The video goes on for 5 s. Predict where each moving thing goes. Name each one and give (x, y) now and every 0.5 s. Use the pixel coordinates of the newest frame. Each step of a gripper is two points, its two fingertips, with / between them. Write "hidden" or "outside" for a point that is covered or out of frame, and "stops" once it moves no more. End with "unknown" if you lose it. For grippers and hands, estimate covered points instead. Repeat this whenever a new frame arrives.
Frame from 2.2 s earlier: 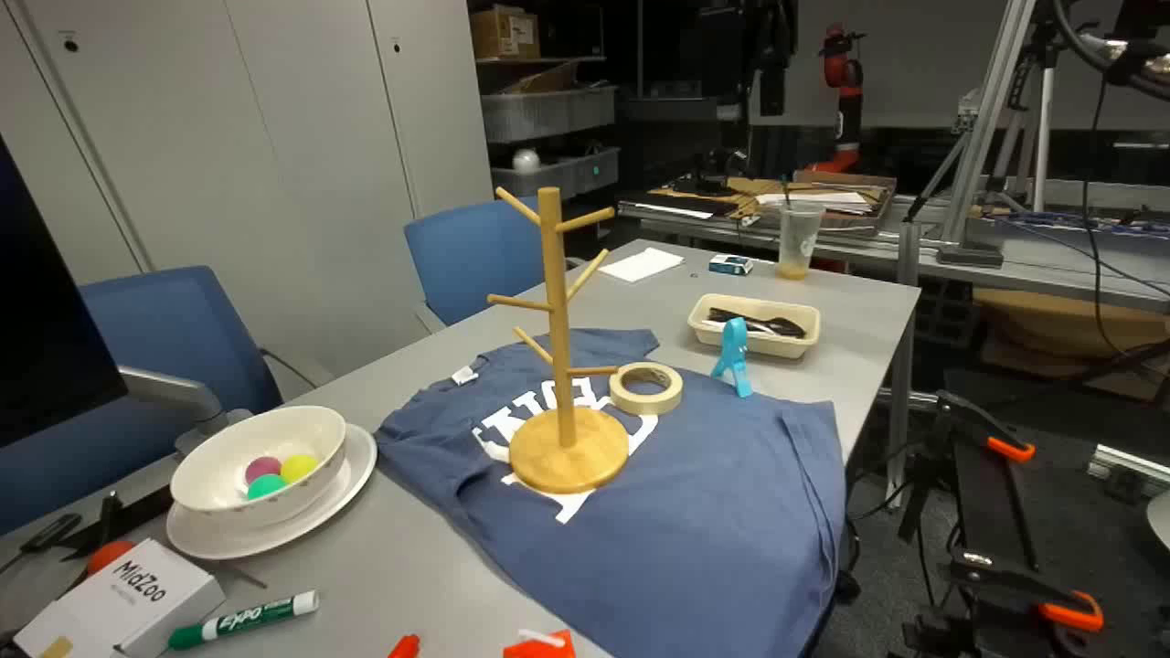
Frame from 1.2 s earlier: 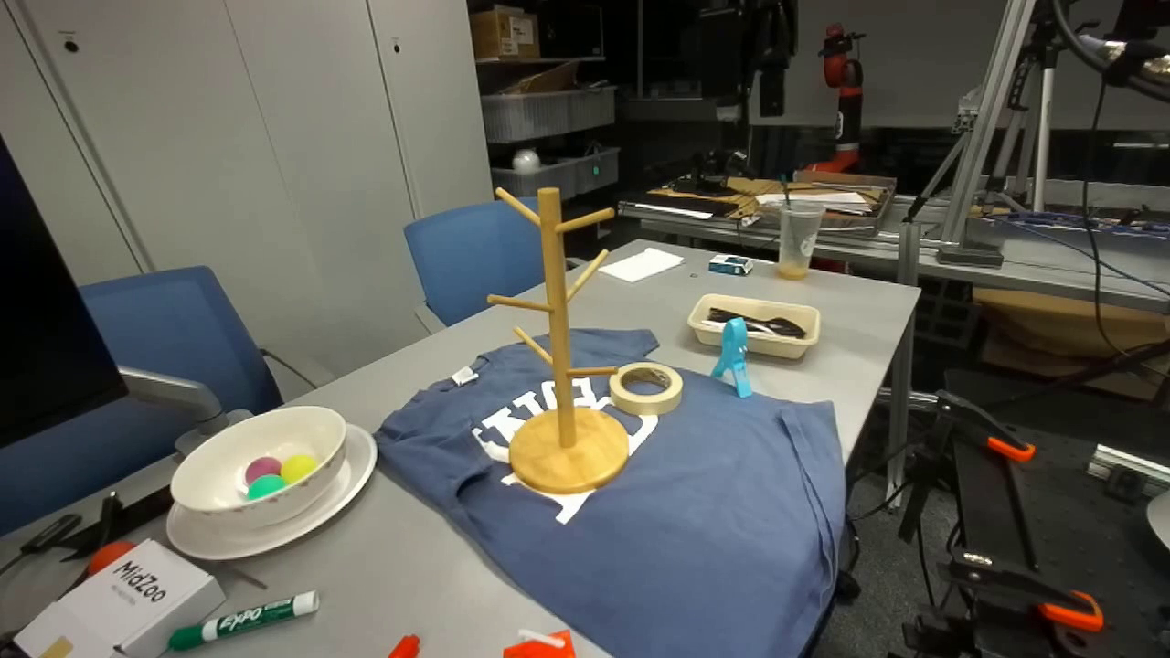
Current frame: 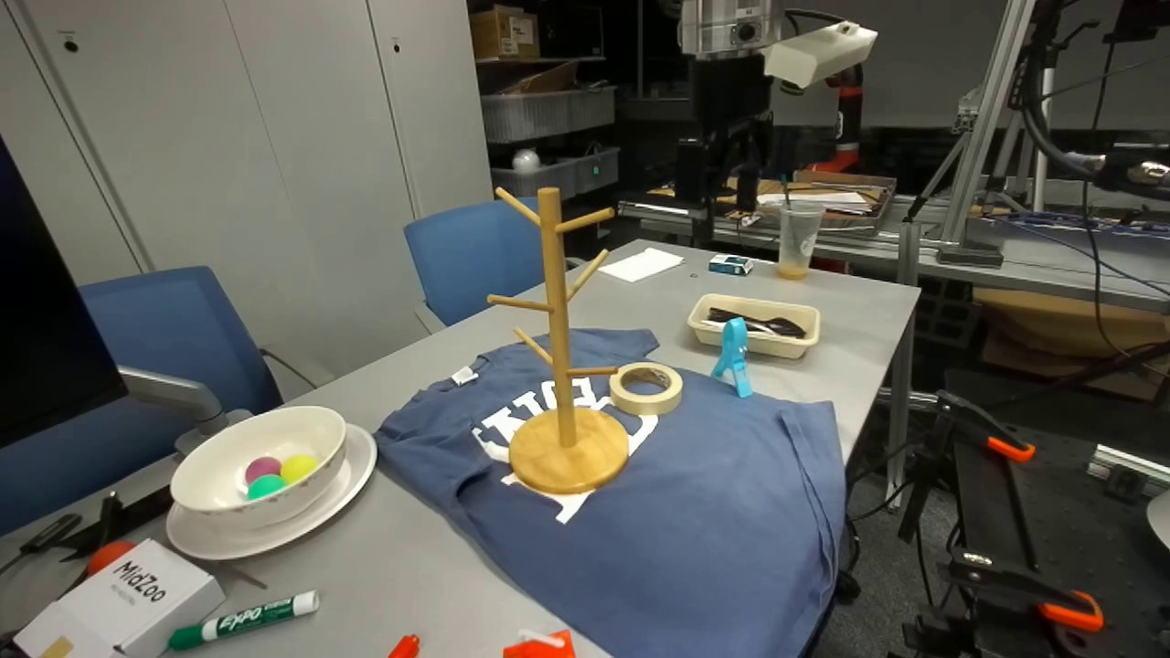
gripper: (744, 209)/(705, 237) (744, 223)/(706, 252) (729, 267)/(688, 292) (701, 294)/(660, 316) (691, 321)/(651, 344) (696, 343)/(657, 368) (696, 344)/(657, 369) (700, 350)/(665, 374) (697, 357)/(663, 379) (681, 373)/(664, 384) (675, 377)/(667, 382)

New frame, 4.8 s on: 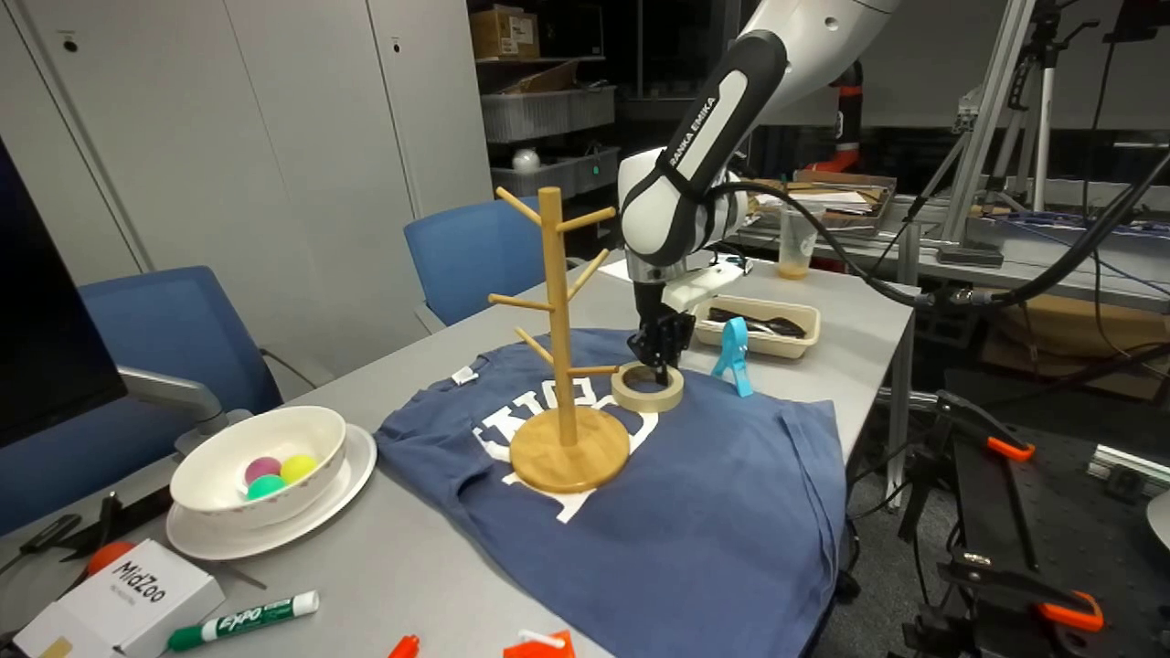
roll of masking tape: (647, 386) (660, 371) (673, 357) (683, 372) (687, 382) (687, 382) (686, 383) (683, 383) (684, 373) (691, 345) (707, 305)
blue t-shirt: (647, 481) (657, 475) (668, 469) (674, 466) stops
wooden mug tree: (561, 351) (574, 345) (587, 339) (593, 337) stops
light blue plastic clip: (733, 355) (740, 353) (747, 351) (761, 353) stops
gripper: (674, 377)/(666, 382) (680, 373)/(672, 378) (699, 350)/(691, 355) (712, 338)/(703, 343) (719, 348)/(719, 348) (728, 354)/(712, 363) (723, 363)/(698, 379) (711, 373)/(702, 379) (711, 367)/(702, 373) (721, 330)/(712, 336) (733, 290)/(725, 296)

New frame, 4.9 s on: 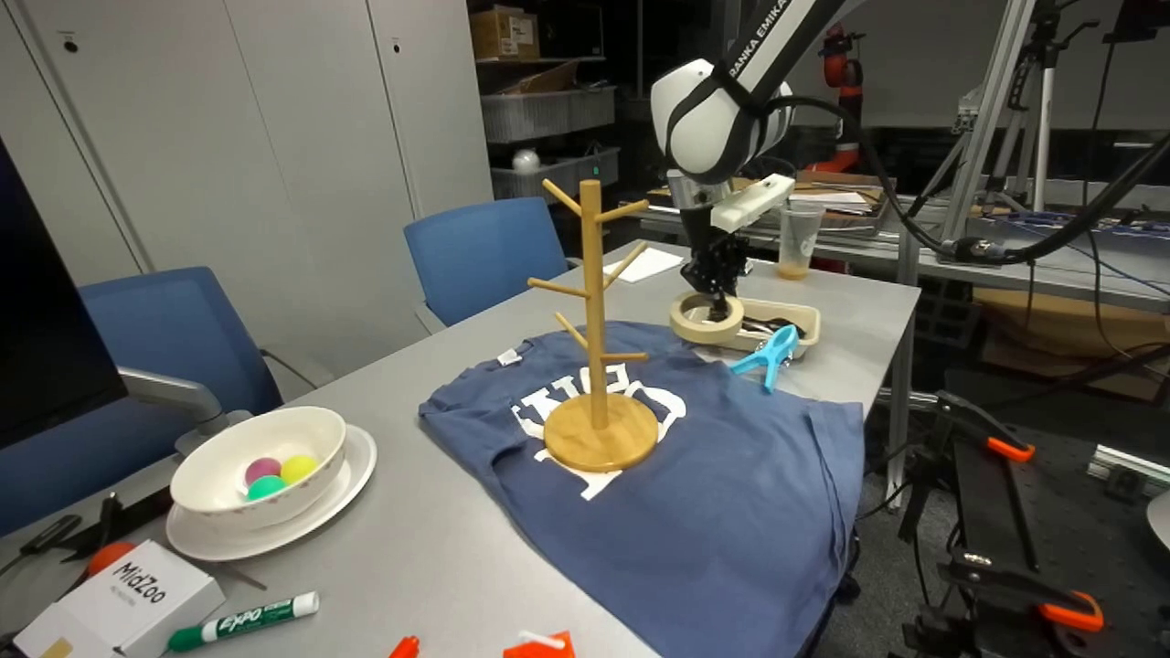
roll of masking tape: (706, 318) (713, 270) (723, 233) (727, 195) (719, 169) (704, 157) (706, 163) (702, 159) (692, 152) (681, 154) (669, 174)
gripper: (732, 302)/(724, 308) (737, 257)/(729, 263) (746, 223)/(738, 228) (759, 186)/(750, 191) (743, 161)/(734, 164) (727, 158)/(719, 160) (728, 164)/(720, 166) (724, 162)/(716, 164) (712, 149)/(705, 152) (696, 155)/(690, 158) (687, 168)/(681, 171)

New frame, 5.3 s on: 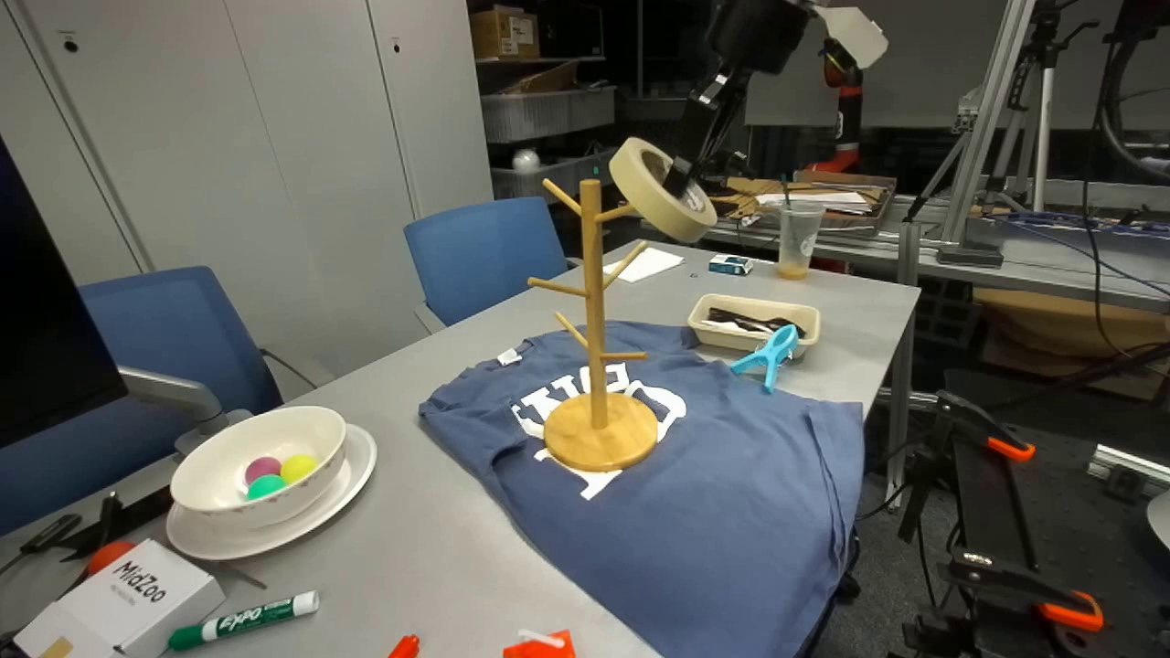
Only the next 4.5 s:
roll of masking tape: (662, 190) (643, 217) (619, 232) (605, 241) stops
gripper: (678, 187)/(672, 191) (657, 217)/(651, 223) (649, 221)/(642, 226) (662, 208)/(641, 224) (675, 194)/(650, 213) (704, 155)/(685, 173) (711, 100)/(698, 113) (727, 91)/(718, 103) stops

